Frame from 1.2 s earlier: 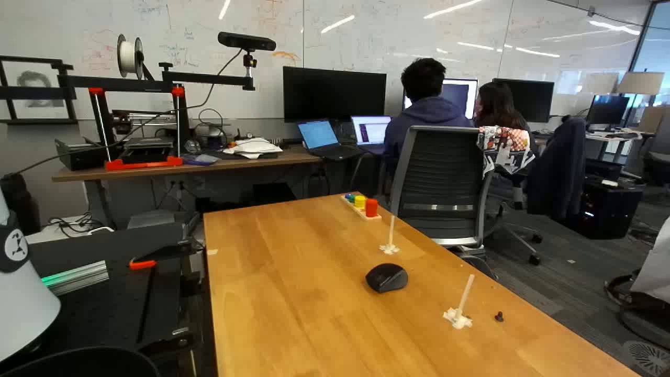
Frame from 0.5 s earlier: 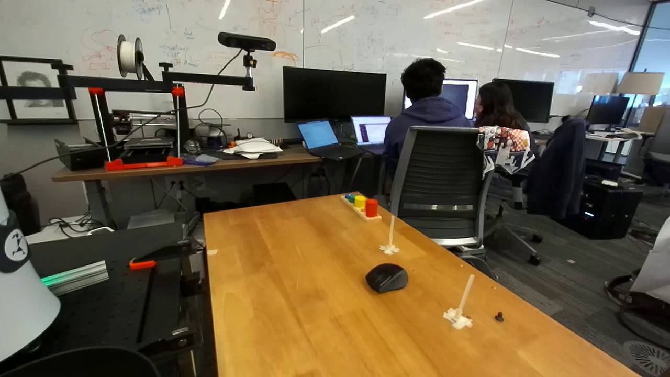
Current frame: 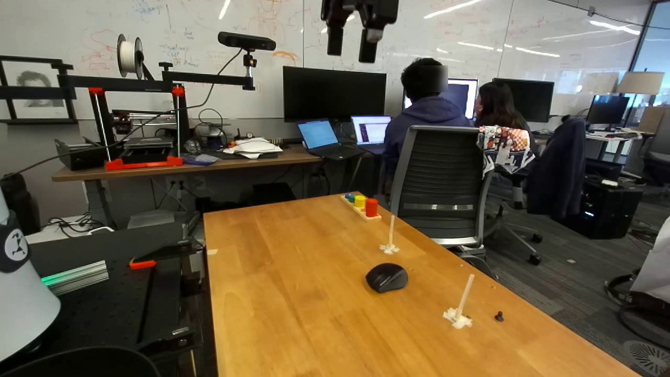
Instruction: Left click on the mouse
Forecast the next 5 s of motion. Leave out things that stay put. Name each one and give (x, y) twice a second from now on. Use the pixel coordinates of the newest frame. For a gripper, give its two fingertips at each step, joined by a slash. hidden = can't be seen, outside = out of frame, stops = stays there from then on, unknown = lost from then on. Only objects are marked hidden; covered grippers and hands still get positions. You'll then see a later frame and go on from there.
gripper: (366, 64)/(335, 57) (381, 142)/(351, 127) (371, 187)/(353, 175) (371, 219)/(369, 218) (379, 248)/(379, 247) (381, 266)/(381, 266) (391, 277)/(390, 277) (383, 259)/(382, 258) (368, 196)/(367, 196) (341, 130)/(339, 130) (391, 93)/(389, 92)

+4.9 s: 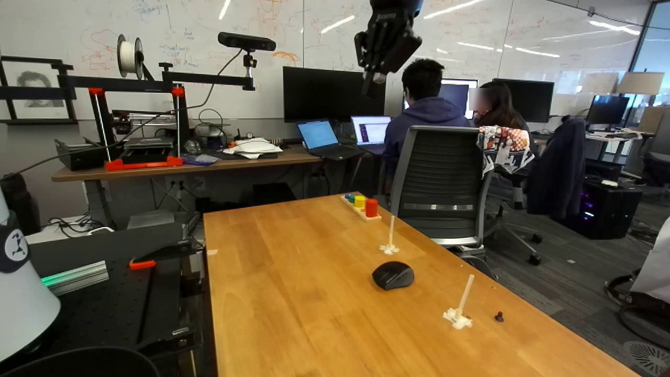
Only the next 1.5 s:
gripper: (370, 99)/(368, 99) (408, 85)/(400, 85) (408, 65)/(377, 65) (408, 51)/(369, 53)

